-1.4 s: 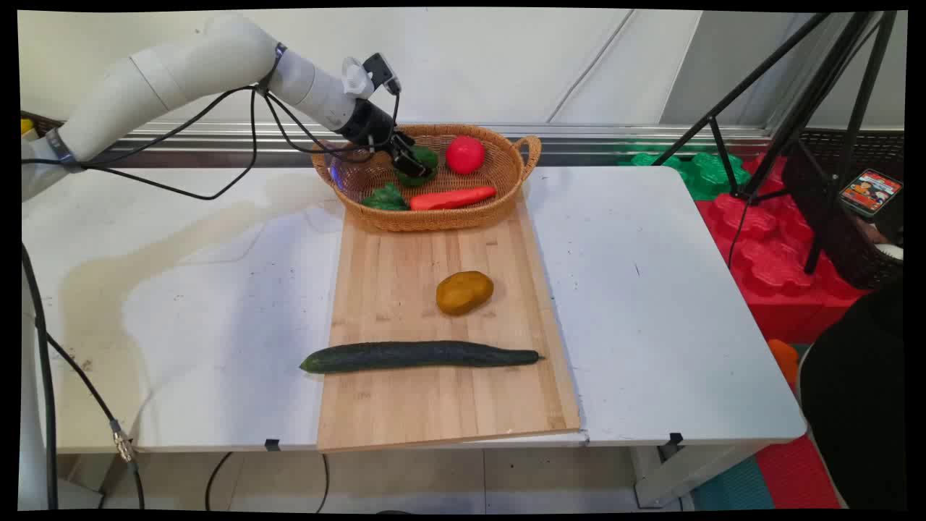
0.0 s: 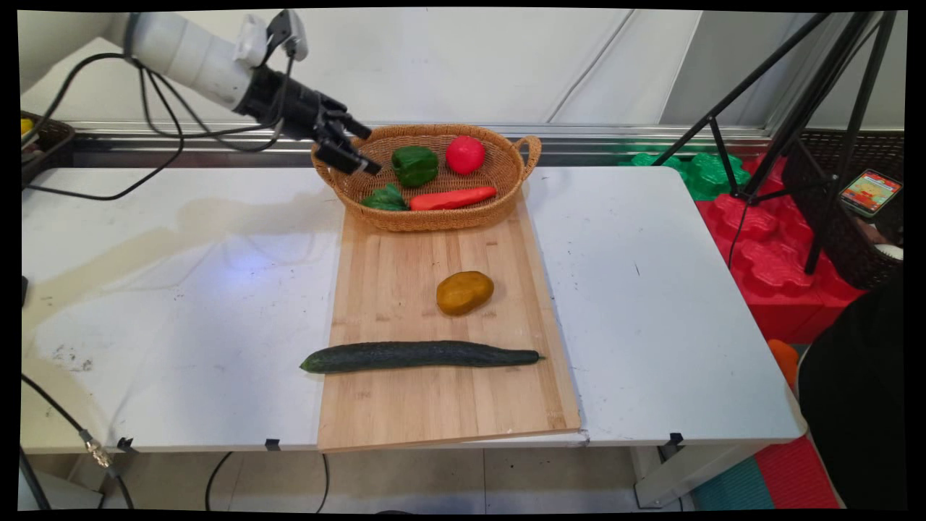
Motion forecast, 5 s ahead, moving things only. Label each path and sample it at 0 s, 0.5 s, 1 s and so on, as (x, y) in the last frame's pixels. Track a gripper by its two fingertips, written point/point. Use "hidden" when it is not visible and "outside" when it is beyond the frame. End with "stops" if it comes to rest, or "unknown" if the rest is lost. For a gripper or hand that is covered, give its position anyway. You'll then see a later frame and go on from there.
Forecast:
long dark green cucumber: (420, 355) (420, 355) (420, 355) (420, 355) (420, 355) (420, 355) (420, 356) (420, 347) (416, 309) (404, 247) (392, 185)
black robot gripper: (369, 135)/(379, 169) (357, 184)/(357, 226) (358, 233)/(354, 279) (367, 275)/(361, 325) (377, 307)/(369, 360) (385, 331)/(377, 374) (388, 343)/(382, 372) (386, 334)/(381, 361) (377, 299)/(373, 327) (362, 241)/(361, 269) (347, 183)/(349, 210)

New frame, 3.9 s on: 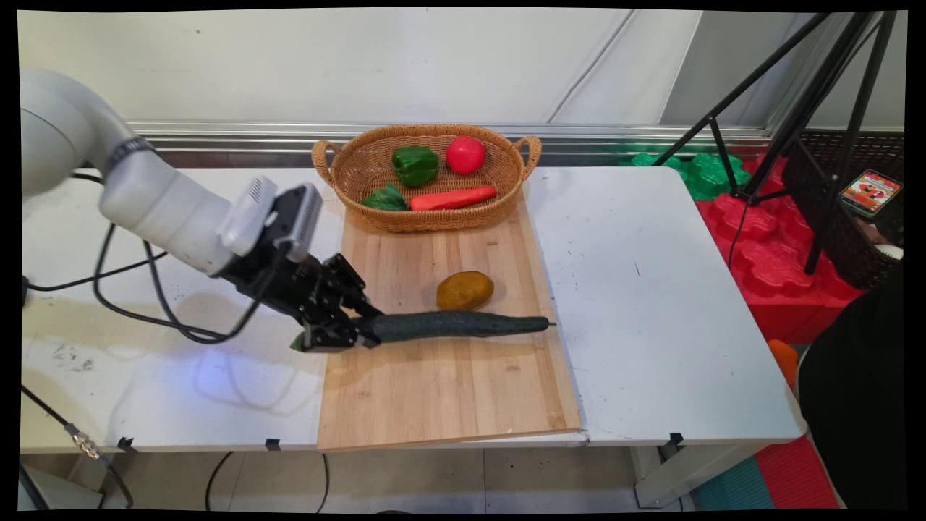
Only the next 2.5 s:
long dark green cucumber: (420, 326) (407, 263) (395, 201) (384, 142) (400, 139) (420, 147)
black robot gripper: (380, 314)/(376, 343) (366, 256)/(364, 284) (351, 199)/(353, 226) (339, 143)/(343, 168) (365, 135)/(367, 159) (389, 141)/(390, 163)

